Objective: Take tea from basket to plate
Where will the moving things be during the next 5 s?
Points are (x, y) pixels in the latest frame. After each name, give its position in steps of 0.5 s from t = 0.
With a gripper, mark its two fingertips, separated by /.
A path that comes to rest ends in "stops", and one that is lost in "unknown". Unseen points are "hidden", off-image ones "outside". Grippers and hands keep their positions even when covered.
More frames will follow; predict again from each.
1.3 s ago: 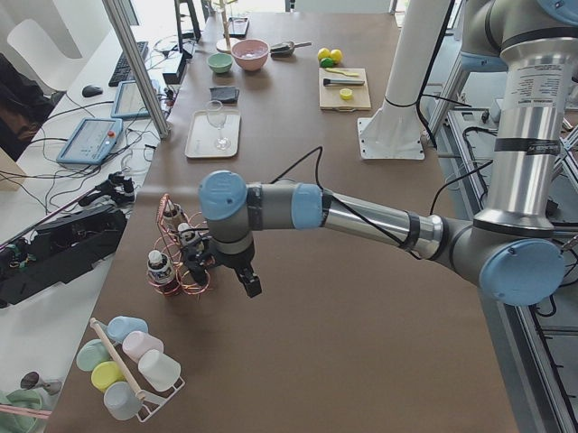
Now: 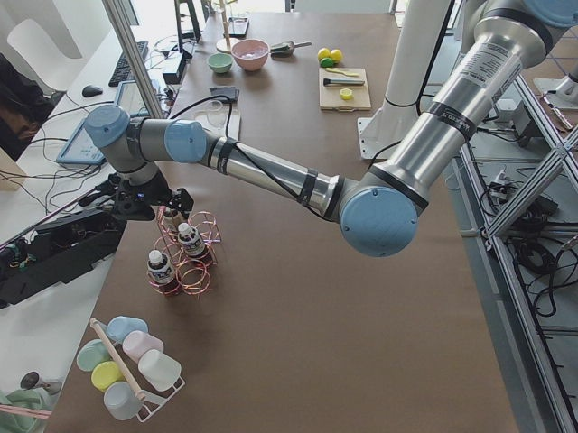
copper wire bottle basket: (186, 250) (186, 250) (186, 250) (187, 250) (189, 251) (192, 251) (212, 220) (241, 173) (270, 125) (286, 113) (299, 112)
tea bottle with white cap: (177, 222) (177, 222) (177, 222) (178, 222) (181, 222) (184, 222) (204, 191) (231, 144) (259, 98) (276, 89) (290, 93)
tea bottle with white cap: (194, 244) (194, 244) (194, 244) (195, 244) (198, 244) (201, 244) (222, 213) (251, 168) (280, 122) (296, 110) (309, 110)
tea bottle with white cap: (163, 272) (163, 272) (163, 272) (163, 272) (166, 272) (169, 272) (190, 239) (220, 190) (250, 141) (268, 128) (281, 127)
left gripper: (170, 214)/(187, 214) (168, 209)/(189, 210) (168, 208)/(190, 210) (168, 208)/(188, 209) (169, 206)/(183, 207) (170, 204)/(179, 205) (195, 173)/(202, 173) (231, 126)/(239, 126) (268, 79)/(276, 79) (284, 67)/(292, 66) (292, 66)/(301, 66)

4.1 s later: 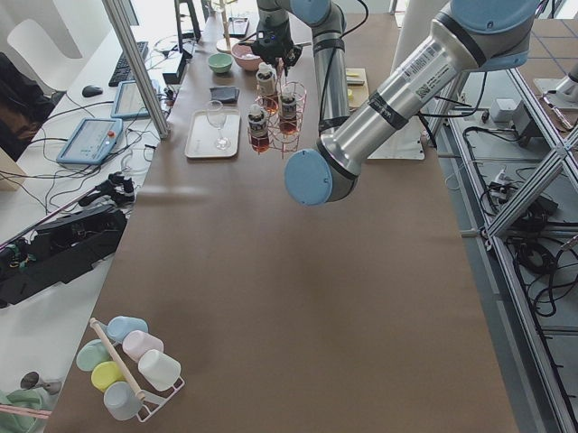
copper wire bottle basket: (277, 113) (290, 112) (302, 112) (312, 112) (292, 117) (299, 118) stops
tea bottle with white cap: (266, 86) (280, 90) (294, 94) (305, 98) (287, 100) (291, 102) stops
tea bottle with white cap: (287, 110) (300, 110) (312, 110) (323, 111) (303, 117) (309, 117) stops
tea bottle with white cap: (258, 128) (272, 127) (285, 127) (296, 126) (275, 127) (283, 131) (288, 133) stops
left gripper: (277, 67)/(286, 67) (286, 66)/(295, 66) (294, 66)/(303, 66) (302, 66)/(310, 65) (297, 72)/(304, 71) (294, 75)/(302, 74) (293, 77)/(300, 76) stops
right gripper: outside outside outside outside (282, 48)/(291, 44) (280, 57)/(292, 54) (280, 64)/(294, 61) (284, 68)/(298, 66) (288, 73)/(302, 71) (287, 77)/(301, 75) (284, 80)/(299, 80)

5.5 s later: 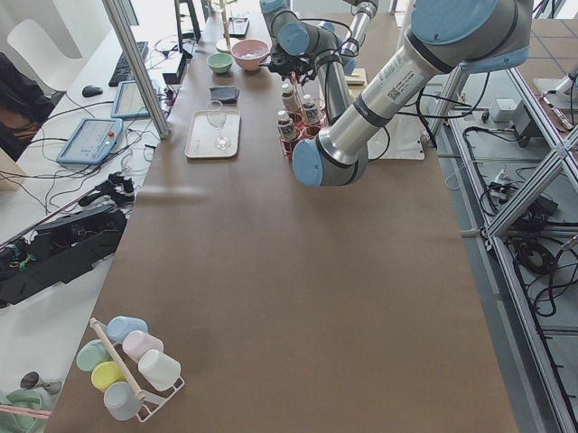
tea bottle with white cap: (291, 104) (291, 104) (292, 105) (292, 105) (293, 105) (292, 104) (292, 103) (291, 98) (290, 93) (285, 87) (279, 80)
right gripper: (281, 84)/(296, 84) (280, 84)/(297, 86) (280, 84)/(297, 87) (279, 84)/(297, 87) (278, 84)/(297, 88) (281, 84)/(295, 87) (284, 85)/(294, 86) (284, 80)/(293, 81) (283, 75)/(292, 76) (278, 69)/(287, 70) (272, 62)/(281, 63)

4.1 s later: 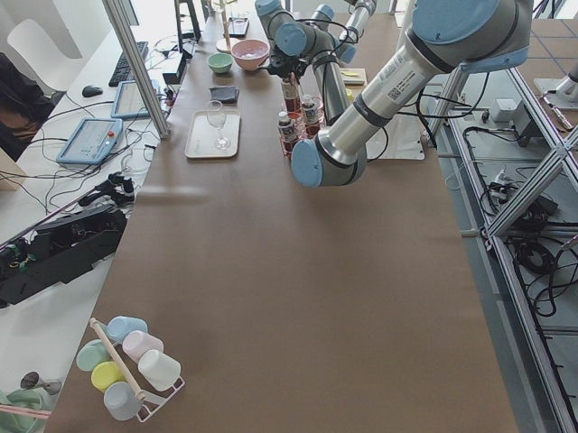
copper wire bottle basket: (302, 121) (301, 122) (301, 122) (295, 123) (278, 126) (259, 146) (239, 186) (220, 224) (205, 254) (199, 262) (194, 271)
tea bottle with white cap: (290, 92) (284, 85) (278, 78) (267, 75) (245, 78) (228, 81) (217, 86) (216, 92) (215, 98) (216, 101) (217, 104)
tea bottle with white cap: (310, 116) (309, 116) (308, 116) (303, 118) (287, 122) (270, 143) (250, 183) (232, 219) (217, 248) (211, 259) (206, 269)
tea bottle with white cap: (288, 133) (288, 134) (288, 135) (281, 136) (262, 139) (240, 160) (216, 202) (194, 239) (177, 270) (172, 280) (167, 290)
left gripper: (290, 80)/(297, 79) (289, 80)/(296, 79) (289, 80)/(296, 79) (284, 80)/(291, 79) (272, 78)/(280, 77) (253, 97)/(261, 96) (226, 140)/(235, 139) (203, 182)/(212, 181) (183, 213)/(194, 212) (172, 215)/(192, 215) (161, 217)/(190, 217)
right gripper: (283, 74)/(292, 75) (277, 67)/(286, 68) (270, 60)/(280, 61) (259, 56)/(268, 57) (238, 58)/(247, 59) (221, 61)/(230, 63) (210, 66)/(218, 68) (210, 73)/(218, 76) (209, 79)/(218, 82) (209, 80)/(219, 86) (209, 82)/(220, 90)

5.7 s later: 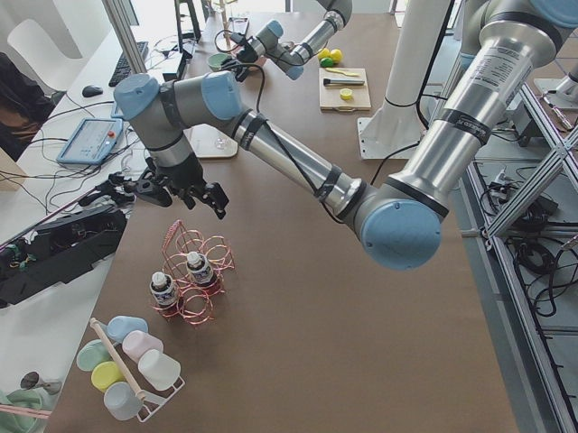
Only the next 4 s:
left gripper: (191, 207)/(222, 216) (227, 238)/(249, 242) (263, 268)/(276, 267) (297, 296)/(302, 291) (300, 298)/(300, 292) (303, 304)/(304, 299) (307, 311)/(307, 306) stops
right gripper: (221, 75)/(235, 83) (239, 70)/(250, 75) (257, 64)/(266, 68) (275, 58)/(282, 59) (289, 42)/(293, 42) (291, 31)/(294, 31) (292, 19)/(296, 19) stops

